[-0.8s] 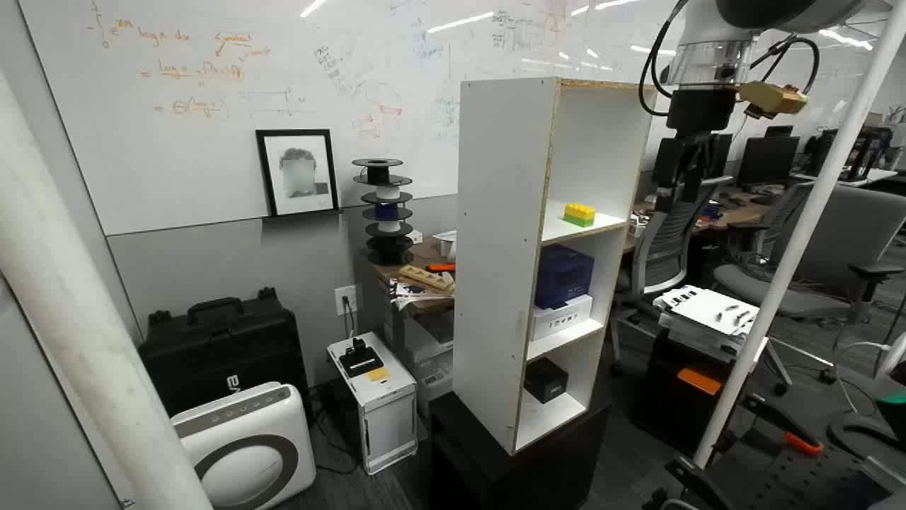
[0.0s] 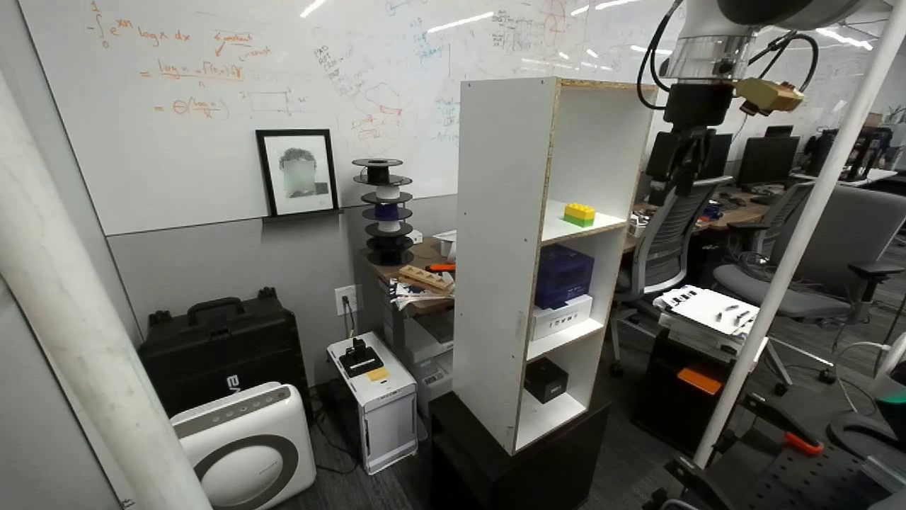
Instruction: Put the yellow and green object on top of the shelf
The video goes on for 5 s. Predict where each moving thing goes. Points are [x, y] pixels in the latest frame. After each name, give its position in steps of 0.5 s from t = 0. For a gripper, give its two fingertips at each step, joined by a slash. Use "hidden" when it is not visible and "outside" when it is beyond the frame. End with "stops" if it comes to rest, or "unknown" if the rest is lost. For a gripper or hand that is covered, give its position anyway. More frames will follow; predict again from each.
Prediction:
yellow and green toy block: [579, 215] [579, 215] [579, 215] [579, 215] [581, 213] [619, 193] [629, 110] [612, 57] [588, 59] [575, 69] [575, 69]
gripper: [680, 196]/[656, 205] [644, 192]/[618, 198] [616, 217]/[590, 222] [593, 213]/[566, 216] [581, 223]/[568, 224] [630, 217]/[620, 219] [638, 125]/[628, 123] [624, 54]/[613, 49] [584, 85]/[567, 78] [606, 66]/[573, 52] [693, 80]/[659, 70]

